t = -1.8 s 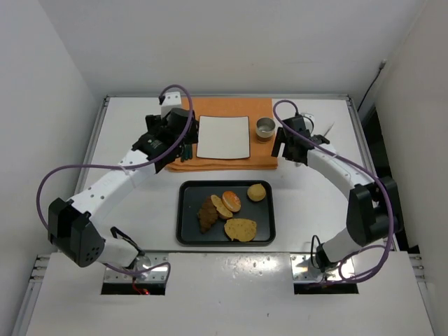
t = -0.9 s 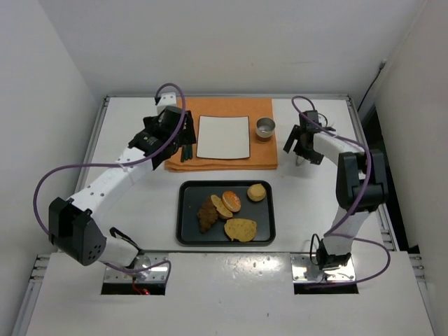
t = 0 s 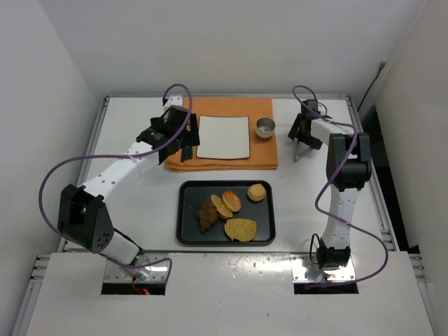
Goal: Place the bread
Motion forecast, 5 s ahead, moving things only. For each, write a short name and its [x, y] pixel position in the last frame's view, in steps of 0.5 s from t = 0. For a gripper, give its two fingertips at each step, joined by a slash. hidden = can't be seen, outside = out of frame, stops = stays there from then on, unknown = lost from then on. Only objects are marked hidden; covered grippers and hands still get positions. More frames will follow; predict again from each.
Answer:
metal tongs: [307, 139] [309, 140] [316, 136] [301, 172] [285, 194] [276, 201] [272, 201] [268, 190] [245, 163] [225, 146] [223, 141]
round pale bun: [256, 192] [256, 192] [256, 192] [256, 192] [256, 192] [256, 192] [257, 192] [252, 180] [228, 151] [212, 135] [210, 133]
robot's left gripper: [167, 139]/[192, 137] [170, 139]/[195, 137] [174, 139]/[199, 138] [170, 137]/[195, 134] [169, 137]/[195, 133] [169, 137]/[194, 132] [169, 137]/[194, 132] [168, 137]/[193, 132] [150, 146]/[174, 138] [154, 172]/[177, 164] [154, 177]/[177, 169]
robot's right gripper: [296, 140]/[313, 147] [303, 139]/[314, 144] [316, 128]/[323, 131] [296, 171]/[306, 173] [280, 200]/[290, 201] [273, 206]/[284, 206] [268, 207]/[282, 206] [268, 199]/[277, 198] [243, 167]/[251, 166] [219, 147]/[226, 146] [217, 146]/[230, 145]

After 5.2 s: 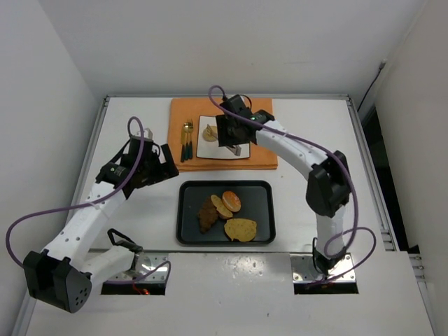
metal tongs: [224, 139] [251, 156] [255, 201] [255, 207] [246, 172] [236, 145] [241, 145] [242, 182] [231, 208] [230, 212] [229, 206]
orange sesame roll: [231, 201] [231, 201] [231, 201] [233, 201] [231, 159] hidden [230, 136] stops
robot's left gripper: [154, 179]/[178, 171] [156, 183]/[180, 177] [153, 182]/[177, 176] [147, 181]/[171, 173] [142, 181]/[165, 171] [136, 182]/[157, 169] [137, 181]/[158, 169] [139, 180]/[159, 168] [140, 181]/[160, 169] [141, 185]/[161, 173] [141, 184]/[161, 172]
robot's right gripper: [221, 143]/[235, 141] [249, 163]/[262, 161] [252, 207]/[263, 203] [251, 213]/[258, 211] [246, 171]/[254, 169] [232, 148]/[243, 145] [236, 147]/[249, 144] [242, 188]/[253, 183] [230, 215]/[240, 207] [228, 219]/[235, 214] [228, 209]/[234, 205]

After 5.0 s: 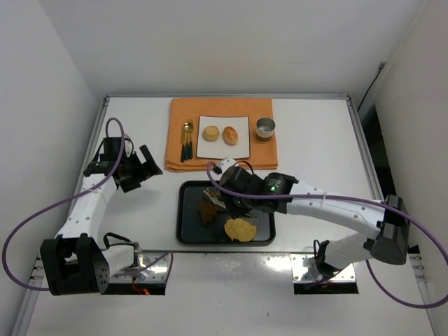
metal tongs: [230, 207] [226, 193] [226, 171] [232, 151] [233, 146] [234, 143] [272, 135] [314, 139] [316, 144] [315, 153] [315, 153]
brown croissant: [208, 209] [203, 190] [207, 161] [220, 141] stops
robot's right gripper: [229, 211]/[234, 207] [224, 201]/[229, 197] [224, 171]/[230, 169] [230, 151]/[236, 150] [229, 147]/[239, 145] [229, 141]/[241, 139] [271, 123]/[284, 124] [322, 138]/[332, 142] [317, 144]/[326, 148] [309, 137]/[331, 147] [312, 137]/[335, 148]

